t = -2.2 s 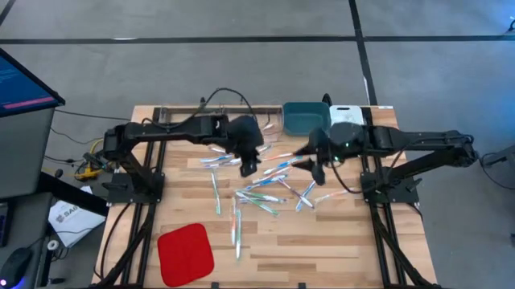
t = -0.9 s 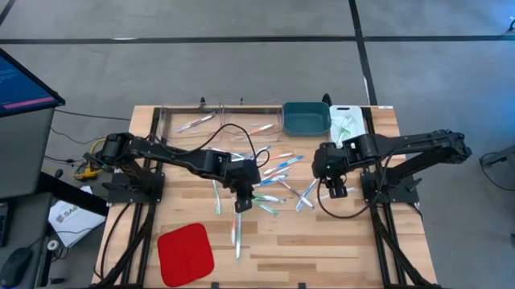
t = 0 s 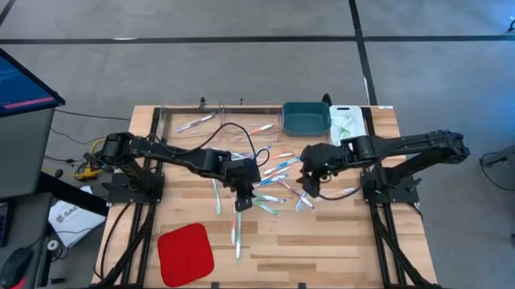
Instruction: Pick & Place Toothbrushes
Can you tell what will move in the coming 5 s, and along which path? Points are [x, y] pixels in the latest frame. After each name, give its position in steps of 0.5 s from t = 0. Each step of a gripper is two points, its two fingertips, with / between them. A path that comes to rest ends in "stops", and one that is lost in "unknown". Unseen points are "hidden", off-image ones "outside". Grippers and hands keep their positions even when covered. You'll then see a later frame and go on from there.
purple wrapped toothbrush: [296, 193] [296, 193] [296, 193] [296, 193] [296, 193] [296, 193] [296, 193] [295, 193] [291, 193] [288, 193] [272, 183]
robot's left gripper: [253, 189]/[254, 196] [249, 177]/[251, 183] [243, 169]/[244, 176] [248, 160]/[250, 167] [260, 154]/[263, 160] [261, 148]/[264, 154] [261, 148]/[264, 154] [262, 148]/[265, 153] [262, 148]/[265, 153] [264, 158]/[266, 165] [266, 173]/[265, 182]
robot's right gripper: [296, 179]/[299, 171] [287, 185]/[290, 177] [279, 211]/[285, 202] [293, 207]/[299, 197] [303, 206]/[307, 197] [305, 207]/[309, 198] [306, 208]/[310, 200] [307, 207]/[311, 199] [310, 204]/[311, 203] [308, 202]/[308, 201] [289, 191]/[290, 190]

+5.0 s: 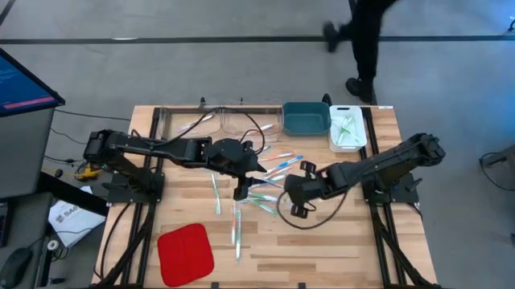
purple wrapped toothbrush: [272, 183] [257, 184] [256, 187] [256, 188] [255, 187] [252, 184] [234, 162] [217, 122] [204, 112] [196, 123] [196, 125]
robot's left gripper: [266, 173]/[265, 182] [261, 181]/[260, 193] [257, 183]/[256, 193] [256, 185]/[255, 193] [256, 189]/[255, 190] [252, 189]/[252, 190] [242, 165]/[243, 166] [218, 110]/[219, 111] [201, 123]/[201, 124] [195, 126]/[196, 127] [191, 124]/[196, 126]
robot's right gripper: [289, 191]/[290, 190] [276, 191]/[276, 190] [277, 190]/[277, 189] [277, 190]/[277, 188] [277, 190]/[277, 189] [271, 189]/[272, 177] [273, 195]/[275, 178] [292, 173]/[296, 157] [296, 150]/[299, 133] [291, 143]/[296, 128] [288, 136]/[294, 122]

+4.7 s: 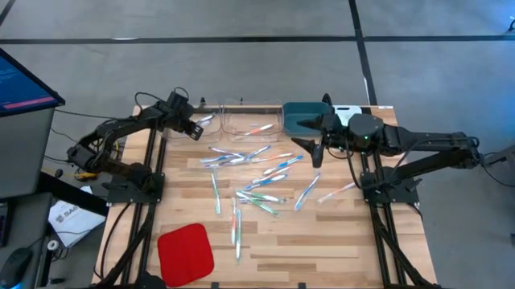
robot's left gripper: [192, 127]/[195, 128] [193, 120]/[199, 123] [207, 103]/[213, 107] [224, 124]/[228, 130] [232, 143]/[234, 150] [237, 160]/[239, 168] [238, 167]/[240, 175] [239, 168]/[240, 176] [239, 168]/[241, 175] [241, 166]/[243, 172] [242, 164]/[245, 170]
robot's right gripper: [291, 138]/[297, 123] [287, 136]/[293, 121] [287, 134]/[293, 119] [287, 138]/[292, 123] [286, 148]/[290, 134] [275, 166]/[280, 155] [306, 186]/[309, 172] [330, 192]/[329, 178] [326, 199]/[325, 184] [318, 197]/[313, 183] [317, 193]/[311, 181]

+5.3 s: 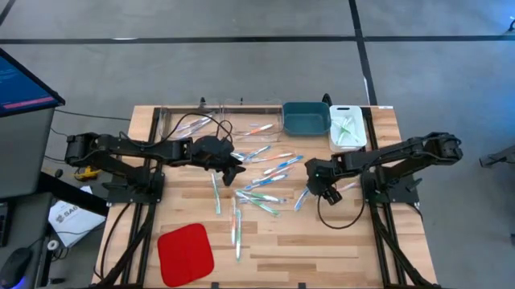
blue wrapped toothbrush: [307, 191] [307, 191] [307, 191] [303, 189] [299, 186] [303, 145] [314, 117] [305, 103] [304, 106] stops
robot's left gripper: [242, 164]/[245, 169] [243, 164]/[246, 170] [243, 166]/[246, 171] [243, 165]/[246, 171] [243, 168]/[246, 173] [245, 165]/[247, 171] [248, 155]/[251, 161] [247, 150]/[251, 155] stops
robot's right gripper: [316, 194]/[308, 182] [316, 189]/[311, 176] [312, 195]/[307, 183] [313, 190]/[312, 186] [309, 188]/[309, 187] [308, 151]/[308, 151] [323, 111]/[323, 110] [309, 102]/[309, 102] [309, 108]/[309, 108] stops

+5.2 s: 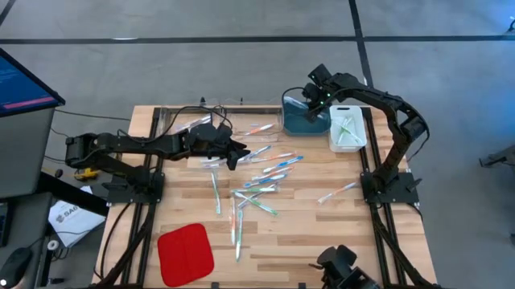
blue wrapped toothbrush: [306, 108] [306, 117] [306, 119] [304, 124] stops
robot's left gripper: [247, 147]/[250, 152] [246, 146]/[250, 151] [246, 145]/[250, 150] [246, 145]/[250, 150] [246, 145]/[250, 150] [248, 151]/[250, 157] [248, 167]/[249, 173] [247, 156]/[249, 162] [246, 149]/[249, 153] stops
robot's right gripper: [309, 110]/[309, 110] [310, 121]/[310, 120] [310, 122]/[312, 120] [310, 122]/[313, 117] [311, 113]/[314, 107] [298, 127]/[300, 121] [286, 163]/[285, 156] [287, 177]/[284, 171] [300, 176]/[297, 171] [308, 175]/[305, 170] [301, 177]/[298, 172]

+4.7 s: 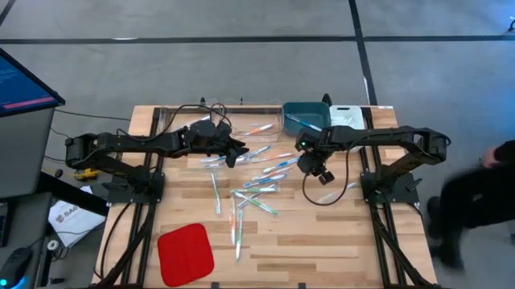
robot's right gripper: [306, 176]/[302, 171] [297, 177]/[293, 172] [290, 171]/[287, 166] [287, 170]/[283, 165] [286, 168]/[283, 163] [285, 163]/[282, 158] [287, 165]/[285, 160] [287, 165]/[284, 160] [288, 167]/[286, 162] [286, 165]/[285, 160] [287, 169]/[285, 163]

